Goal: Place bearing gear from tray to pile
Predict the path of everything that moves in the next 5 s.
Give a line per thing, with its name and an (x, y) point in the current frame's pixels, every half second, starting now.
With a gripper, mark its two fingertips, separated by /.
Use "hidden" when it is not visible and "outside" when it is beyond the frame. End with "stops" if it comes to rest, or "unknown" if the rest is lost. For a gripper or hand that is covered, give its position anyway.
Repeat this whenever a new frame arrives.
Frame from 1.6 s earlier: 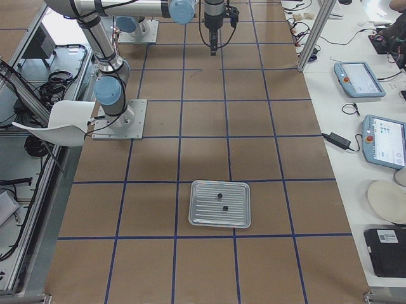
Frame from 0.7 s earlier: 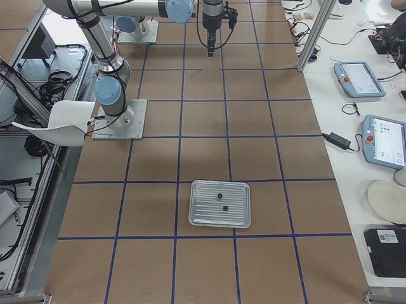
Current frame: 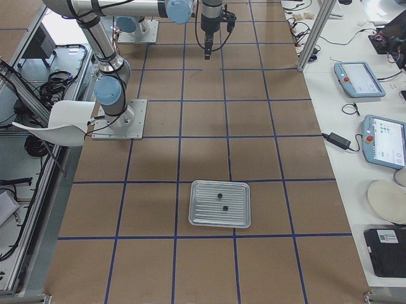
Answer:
robot's right gripper: (208, 46)/(207, 59) (209, 47)/(208, 60) (212, 56)/(210, 69) (222, 83)/(219, 98) (224, 127)/(225, 145) (222, 162)/(225, 181) (221, 177)/(225, 195) (220, 183)/(224, 198) (219, 187)/(223, 201) (218, 189)/(221, 201) (217, 191)/(220, 201)

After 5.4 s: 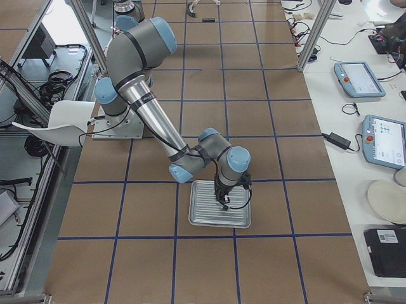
small black bearing gear: (219, 197) (224, 176) (231, 151) (238, 124) (228, 103) (219, 82) (210, 63) hidden hidden (210, 63) (210, 63)
robot's left gripper: outside outside outside outside outside outside outside outside (209, 5)/(211, 13) (206, 36)/(209, 45) (205, 52)/(207, 61)
robot's right gripper: (217, 195)/(218, 199) (219, 182)/(221, 187) (233, 138)/(234, 142) (234, 90)/(234, 94) (219, 63)/(218, 66) (210, 59)/(209, 62) (211, 57)/(209, 64) (228, 62)/(225, 74) (234, 100)/(233, 114) (227, 140)/(228, 157) (225, 175)/(228, 193)

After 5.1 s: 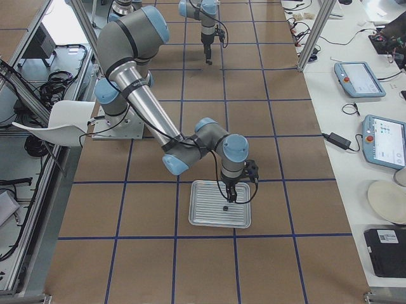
small black bearing gear: (210, 63) (210, 63) (210, 63) (210, 62) (211, 59) (213, 47) (214, 38) hidden hidden hidden hidden
small black bearing gear: (225, 208) (225, 208) (225, 208) (225, 208) (225, 208) (225, 209) (225, 193) (227, 146) (229, 98) (225, 64) (215, 60)
robot's left gripper: (206, 54)/(208, 63) (208, 58)/(210, 67) (209, 59)/(211, 67) (210, 62)/(210, 66) (211, 61)/(212, 63) (214, 48)/(214, 50) (213, 28)/(213, 31) (211, 16)/(211, 18) (209, 9)/(209, 11) (209, 7)/(209, 12) (212, 7)/(211, 14)
robot's right gripper: (226, 182)/(230, 201) (228, 194)/(230, 213) (226, 199)/(228, 213) (226, 200)/(227, 213) (225, 201)/(226, 212) (225, 205)/(225, 210) (226, 192)/(227, 197) (238, 142)/(239, 147) (240, 89)/(239, 92) (226, 61)/(224, 64) (214, 59)/(213, 62)

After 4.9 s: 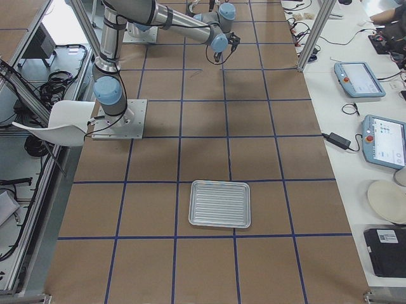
small black bearing gear: (216, 60) (213, 61) (210, 62) (207, 63) (207, 63) (207, 63) (207, 63) (207, 63) (207, 63) hidden hidden
robot's left gripper: (210, 5)/(210, 13) (214, 11)/(215, 19) (215, 20)/(216, 28) (213, 33)/(214, 41) (208, 52)/(210, 60) (205, 58)/(206, 67) (206, 61)/(208, 69) (206, 64)/(207, 67) (212, 54)/(213, 57) (218, 32)/(218, 35) (215, 17)/(215, 20)
robot's right gripper: (217, 59)/(216, 61) (209, 59)/(208, 61) (213, 55)/(209, 63) (228, 55)/(224, 67) (226, 64)/(223, 78) (221, 62)/(219, 75) (221, 56)/(219, 69) (221, 46)/(220, 60) stops

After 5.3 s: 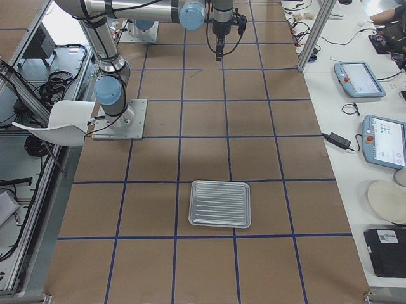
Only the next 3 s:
robot's left gripper: (212, 12)/(212, 14) (209, 9)/(208, 11) (209, 7)/(208, 12) outside/(211, 3) outside outside outside

